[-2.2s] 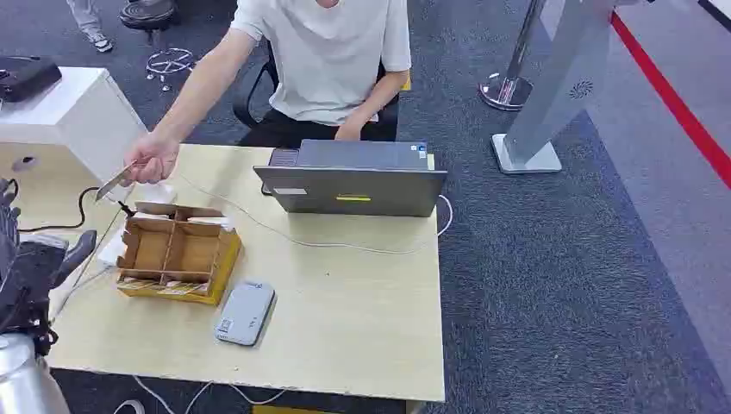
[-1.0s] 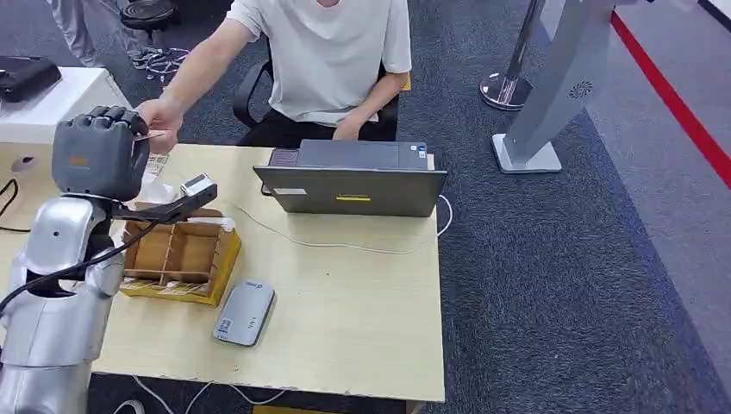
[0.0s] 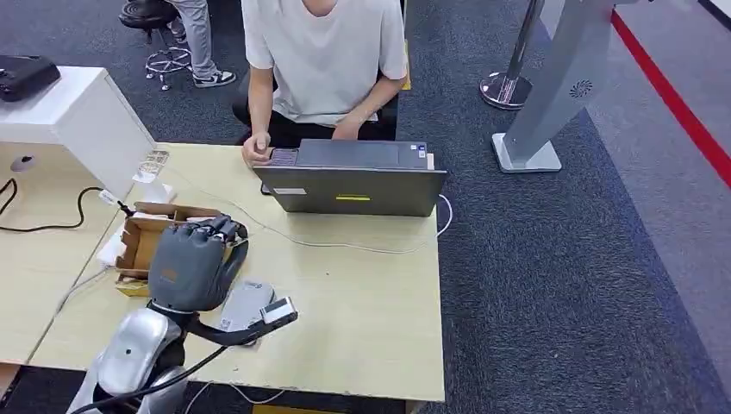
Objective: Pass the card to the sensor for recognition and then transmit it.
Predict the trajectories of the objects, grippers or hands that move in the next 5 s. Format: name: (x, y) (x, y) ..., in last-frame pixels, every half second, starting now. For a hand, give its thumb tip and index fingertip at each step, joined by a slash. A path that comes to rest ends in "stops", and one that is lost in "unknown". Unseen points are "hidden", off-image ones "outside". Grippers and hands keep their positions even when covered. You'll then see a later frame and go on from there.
tan patterned card: (239, 242) hidden hidden hidden hidden hidden hidden (215, 154) (204, 145) (220, 153) (211, 161)
robot hand: (243, 241)/(238, 229) (247, 256)/(245, 241) (256, 278)/(257, 263) (262, 294)/(264, 281) (262, 304)/(265, 292) (266, 298)/(267, 284) (270, 292)/(270, 277) (212, 160)/(208, 146) (200, 159)/(198, 98) (227, 206)/(227, 136) (195, 276)/(187, 210)
human hand on the left: (262, 149)/(256, 161) (261, 149)/(256, 161) (260, 149)/(257, 162) (260, 149)/(257, 162) (258, 149)/(257, 161) (252, 149)/(255, 161) (246, 149)/(252, 160) (177, 127)/(194, 148) (198, 126)/(203, 137) (220, 152)/(223, 174) (216, 164)/(213, 178)

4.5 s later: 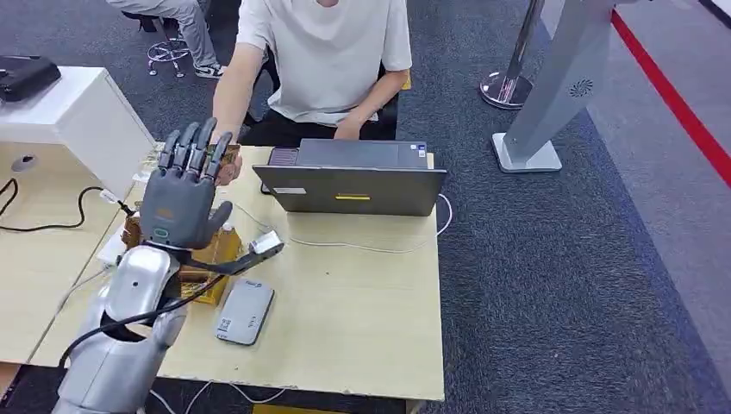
tan patterned card: (220, 153) (211, 161) stops
tan patterned card: (184, 288) (184, 288) (184, 288) (184, 288) (184, 288) (184, 288) (184, 288) (186, 292) (184, 297) (181, 284) (173, 216)
robot hand: (227, 206)/(227, 136) (195, 276)/(187, 210) (164, 313)/(160, 244) (163, 312)/(160, 244) (164, 314)/(164, 247) (166, 317)/(166, 250) (169, 321)/(170, 253) (175, 316)/(175, 274) (179, 307)/(178, 287) (180, 289)/(178, 273) (171, 222)/(167, 208)
human hand on the left: (220, 152)/(223, 174) (216, 164)/(213, 178) (245, 152)/(247, 164) (258, 147)/(262, 160) (255, 146)/(262, 159) (254, 147)/(262, 159) (257, 149)/(262, 160) (256, 149)/(263, 160) (256, 149)/(263, 160) (255, 148)/(263, 160) (241, 153)/(249, 164)
human hand on the right: (338, 136)/(340, 148) (337, 135)/(340, 147) (336, 135)/(338, 146) (324, 135)/(323, 146) stops

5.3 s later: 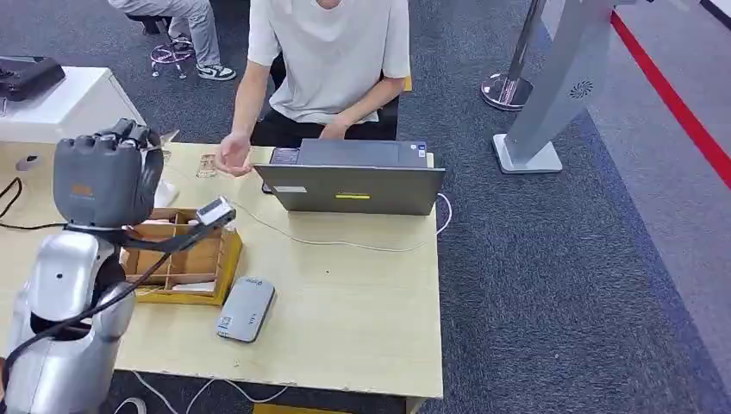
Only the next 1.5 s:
tan patterned card: (162, 141) (152, 122) (159, 168) (167, 184)
robot hand: (158, 151)/(153, 136) (146, 128)/(142, 109) (151, 142)/(146, 107) (148, 168)/(137, 94)
human hand on the left: (219, 161)/(230, 173) (145, 106)/(146, 126) (156, 134)/(156, 153) (179, 185)/(166, 193)

